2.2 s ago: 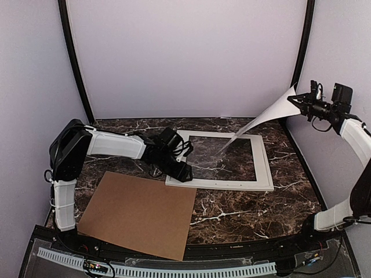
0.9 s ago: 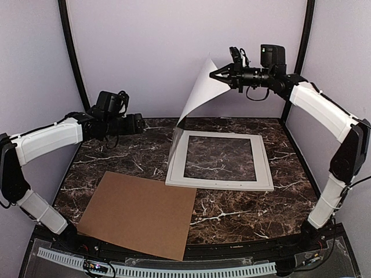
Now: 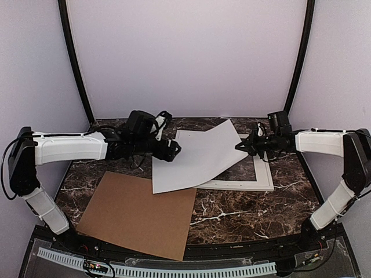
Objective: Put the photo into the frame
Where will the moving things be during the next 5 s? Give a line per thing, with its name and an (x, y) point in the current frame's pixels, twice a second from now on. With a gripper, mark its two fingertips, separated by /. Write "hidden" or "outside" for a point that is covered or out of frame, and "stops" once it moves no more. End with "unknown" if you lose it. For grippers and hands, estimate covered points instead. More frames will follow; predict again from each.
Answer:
photo with white back: (195, 157) (192, 157) (190, 157) (190, 158) (190, 158) (189, 156) (188, 154) (187, 152) (186, 150) (182, 147) (181, 147)
robot's left gripper: (161, 141)/(179, 149) (204, 161)/(217, 181) (205, 158)/(214, 172) (208, 161)/(212, 167) (208, 164)/(208, 164) (208, 159)/(208, 159) (210, 149)/(210, 149) (207, 148)/(207, 148) (204, 146)/(204, 146) (199, 140)/(199, 140) (198, 139)/(199, 140)
robot's right gripper: (236, 148)/(236, 148) (231, 146)/(231, 147) (230, 147)/(230, 147) (229, 148)/(230, 149) (237, 142)/(243, 152) (249, 128)/(256, 136) (247, 135)/(255, 140) (247, 141)/(255, 147) (247, 144)/(255, 149) (244, 144)/(253, 149) (231, 127)/(239, 132)

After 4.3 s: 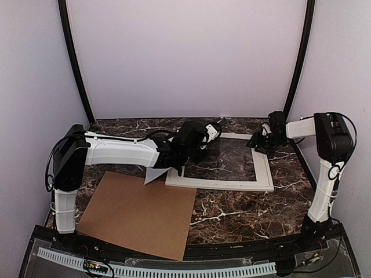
photo with white back: (183, 148) (182, 147) (180, 146) (180, 146) (180, 145) (179, 145) (178, 144) (179, 140) stops
robot's left gripper: (201, 142)/(201, 142) (199, 140)/(199, 140) (198, 139)/(198, 139) (198, 139)/(198, 139) (197, 138)/(197, 139) (196, 138)/(196, 138) (194, 136)/(194, 136) (194, 130)/(194, 130) stops
robot's right gripper: (247, 145)/(255, 150) (239, 133)/(248, 138) (226, 129)/(234, 134) (224, 132)/(232, 135) (223, 135)/(230, 139) (220, 139)/(227, 142) (219, 140)/(227, 143) (221, 128)/(229, 132) (230, 131)/(240, 134) (251, 137)/(263, 140) (253, 139)/(264, 142)

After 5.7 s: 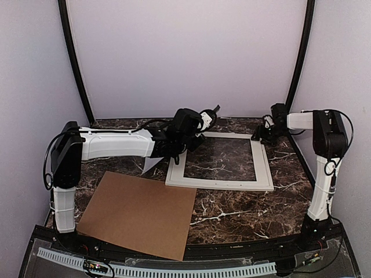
robot's right gripper: (252, 139)/(261, 143) (255, 138)/(262, 143) (255, 139)/(260, 143) (254, 139)/(259, 142) (254, 142)/(257, 145) (255, 146)/(256, 147) (255, 143)/(256, 143) (257, 142)/(257, 143) (256, 145)/(256, 145) (253, 145)/(253, 145) (252, 147)/(256, 149)

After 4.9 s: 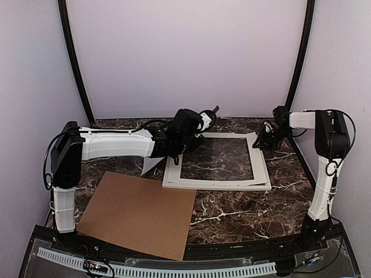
robot's left gripper: (194, 130)/(194, 131) (194, 130)/(194, 130) (192, 129)/(192, 129) (188, 128)/(189, 128) stops
robot's right gripper: (253, 147)/(256, 148) (250, 145)/(254, 147) (240, 140)/(244, 142) (231, 136)/(235, 138) (230, 133)/(234, 134) (229, 132)/(233, 134) (230, 136)/(235, 138) (233, 137)/(241, 141) (240, 135)/(249, 139) (241, 135)/(250, 140) (244, 138)/(255, 142)

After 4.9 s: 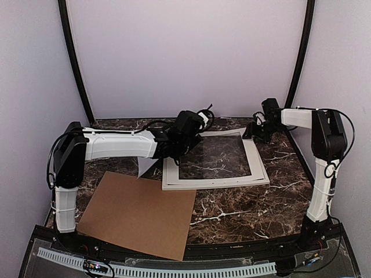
photo with white back: (174, 141) (174, 141) (174, 141) (174, 141) (174, 141) (162, 148) (147, 156) (136, 164) (125, 171) (121, 174) (121, 175)
robot's left gripper: (188, 128)/(188, 128) (188, 128)/(188, 128) (188, 128)/(188, 128) (188, 127)/(188, 127) (188, 127)/(188, 127) (184, 133)/(184, 133) (161, 149)/(161, 149) (147, 166)/(148, 167) (147, 170)/(148, 171) (148, 171)/(149, 172) (145, 173)/(147, 175)
robot's right gripper: (243, 137)/(253, 141) (242, 133)/(254, 137) (227, 129)/(237, 133) (226, 134)/(235, 137) (226, 139)/(236, 142) (229, 139)/(239, 142) (242, 131)/(253, 135) (240, 134)/(251, 138) (239, 138)/(247, 141) (240, 142)/(245, 145) (242, 138)/(242, 138)

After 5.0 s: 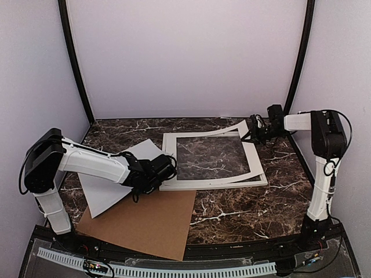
white mat border: (211, 156) (224, 122) (217, 100) (171, 106) (139, 145) (126, 177) stops
white picture frame: (210, 159) (210, 159) (210, 159) (210, 159) (210, 159) (210, 159) (210, 159) (212, 159) (221, 163) (228, 168) (229, 170)
robot's left gripper: (145, 172)/(147, 175) (140, 170)/(151, 183) (146, 139)/(166, 152) (101, 87)/(127, 88) (99, 88)/(125, 91) (125, 105)/(148, 113) (141, 121)/(162, 131) (151, 126)/(170, 138) (158, 130)/(175, 142) (165, 135)/(181, 148) (177, 135)/(189, 144)
robot's right gripper: (242, 140)/(242, 140) (250, 100)/(250, 100) (237, 73)/(238, 74) (190, 65)/(190, 65) (166, 128)/(167, 129) (198, 137)/(207, 143) (246, 148)/(255, 150) (254, 155)/(261, 156) (268, 165)/(271, 165) (275, 175)/(278, 176) (276, 177)/(279, 178)

